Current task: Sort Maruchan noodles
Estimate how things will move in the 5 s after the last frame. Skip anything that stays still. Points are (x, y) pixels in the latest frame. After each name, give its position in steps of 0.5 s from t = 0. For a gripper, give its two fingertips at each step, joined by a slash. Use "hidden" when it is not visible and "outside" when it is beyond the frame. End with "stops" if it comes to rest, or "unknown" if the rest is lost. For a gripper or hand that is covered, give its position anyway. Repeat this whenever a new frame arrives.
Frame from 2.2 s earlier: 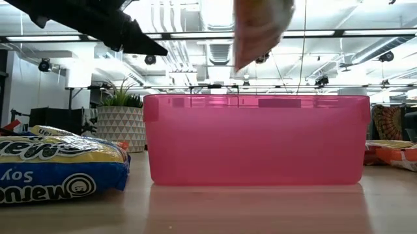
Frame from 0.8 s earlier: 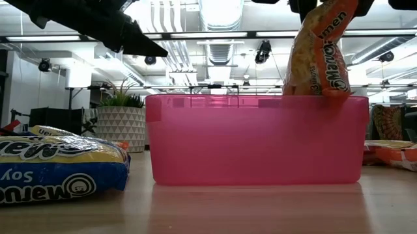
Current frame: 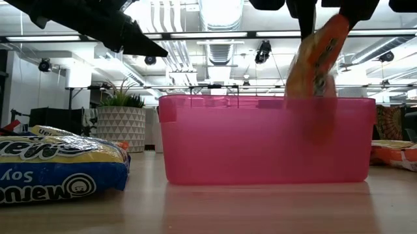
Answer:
pink translucent plastic bin: (267, 139) (267, 139) (267, 139) (267, 139) (267, 139) (267, 139) (267, 139) (267, 139) (264, 139) (253, 139) (239, 139)
orange Maruchan ramen packet: (315, 83) (314, 93) (311, 98) (306, 102) (302, 112) (301, 116) (301, 116) (301, 116) (299, 116) (292, 116) (283, 116)
robot's left gripper: (166, 53)/(166, 54) (166, 54)/(166, 54) (166, 54)/(166, 54) (166, 54)/(166, 54) (166, 54)/(166, 54) (176, 29)/(174, 26) (213, 50)/(213, 50) (234, 96)/(234, 96) (242, 120)/(242, 120) (250, 111)/(250, 111) (252, 106)/(252, 106)
robot's right gripper: (319, 70)/(310, 69) (319, 70)/(310, 69) (319, 70)/(307, 69) (318, 61)/(300, 59) (317, 37)/(304, 37) (321, 34)/(321, 34) (390, 54)/(390, 54) (414, 126)/(414, 126) (392, 139)/(392, 139) (365, 135)/(365, 135) (346, 128)/(346, 128)

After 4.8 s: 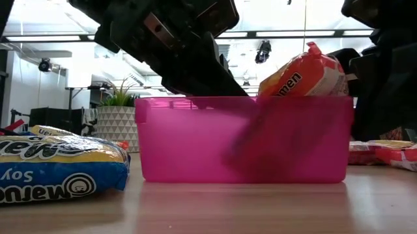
pink translucent plastic bin: (244, 139) (231, 139) (226, 139) stops
orange Maruchan ramen packet: (287, 116) (278, 117) (274, 117) stops
robot's left gripper: (254, 105)/(254, 105) (254, 103)/(254, 103) (240, 102)/(240, 102) (198, 31)/(198, 31) (171, 8)/(171, 8) (164, 28)/(164, 28) (163, 38)/(163, 38) (162, 42)/(162, 42) stops
robot's right gripper: (356, 133)/(356, 133) (336, 127)/(336, 127) (362, 122)/(362, 122) (321, 49)/(321, 49) (274, 45)/(274, 45) (253, 60)/(253, 60) (261, 61)/(263, 66) (261, 64)/(262, 74) (309, 75)/(319, 84) (366, 113)/(390, 120) (359, 141)/(383, 149)

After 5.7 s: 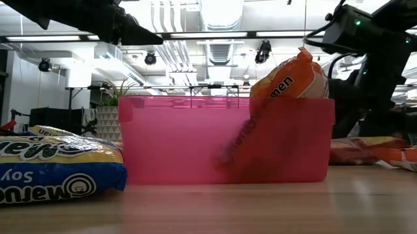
red and yellow ramen packet: (365, 151) (351, 127) (337, 103) (321, 81) (308, 72) (317, 92) (324, 110) (326, 123) (326, 123) (327, 129) (328, 132)
robot's left gripper: (162, 42)/(162, 42) (163, 40)/(163, 40) (164, 36)/(164, 36) stops
robot's right gripper: (334, 148)/(352, 155) (335, 149)/(341, 152) (326, 124)/(327, 124) (282, 50)/(282, 50) (309, 61)/(309, 61) (321, 88)/(321, 88) (331, 104)/(331, 104) (328, 119)/(331, 118) (330, 114)/(336, 112) (330, 120)/(333, 119) (332, 122)/(335, 121)

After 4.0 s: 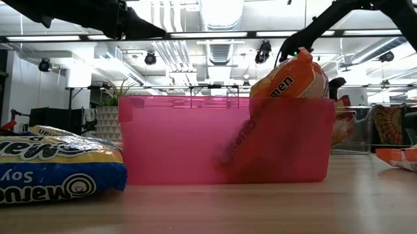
red and yellow ramen packet: (326, 123) (327, 129) stops
robot's left gripper: (165, 34)/(165, 34) (165, 34)/(165, 34) (165, 34)/(165, 34) (165, 34)/(165, 34) (167, 36)/(167, 36) (178, 47)/(178, 47) (151, 26)/(151, 26) (137, 12)/(137, 12) outside (167, 0)/(167, 0) (94, 89)/(94, 89)
robot's right gripper: (330, 114)/(336, 112) (330, 120)/(333, 119) (332, 122)/(335, 121) (318, 100)/(324, 99) (276, 56)/(277, 61) (302, 21)/(299, 26) (298, 17)/(296, 20) (300, 27)/(298, 29) (300, 27)/(298, 28) (300, 16)/(298, 17) (299, 9)/(298, 10)

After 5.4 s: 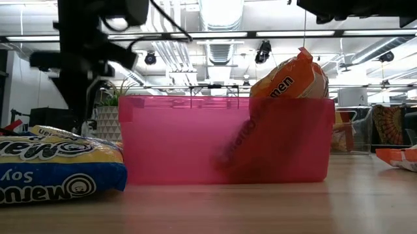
orange ramen packet with nutrition label: (93, 149) (93, 149) (96, 148) (100, 148) (102, 148) (102, 148) (103, 150) (113, 144) (148, 118) (184, 91) (219, 64)
robot's left gripper: (87, 119)/(82, 121) (133, 116)/(132, 119) (84, 146)/(84, 146) (140, 117)/(140, 117) (119, 109)/(119, 109) (110, 127)/(103, 130) (97, 153)/(89, 159) (113, 140)/(113, 140) (170, 68)/(170, 68) (199, 37)/(199, 37) (195, 53)/(195, 50)
robot's right gripper: (299, 0)/(298, 1) outside outside outside outside outside outside outside outside/(298, 0) stops

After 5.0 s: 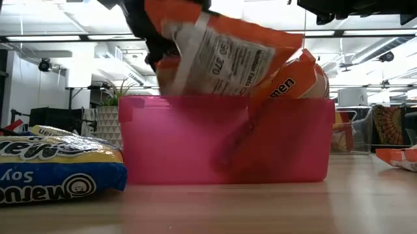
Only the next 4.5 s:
orange ramen packet with nutrition label: (219, 64) (203, 88) (176, 117) stops
robot's left gripper: (195, 53)/(195, 50) (178, 80)/(175, 69) (145, 58)/(139, 48) (160, 100)/(160, 99) (158, 71)/(158, 71) (159, 89)/(159, 89) (178, 64)/(178, 64) (170, 65)/(170, 65) (168, 45)/(168, 45) (159, 57)/(159, 57)
robot's right gripper: outside/(298, 1) outside outside outside outside outside outside (287, 30)/(286, 32) (280, 76)/(280, 78) (283, 85)/(283, 87)

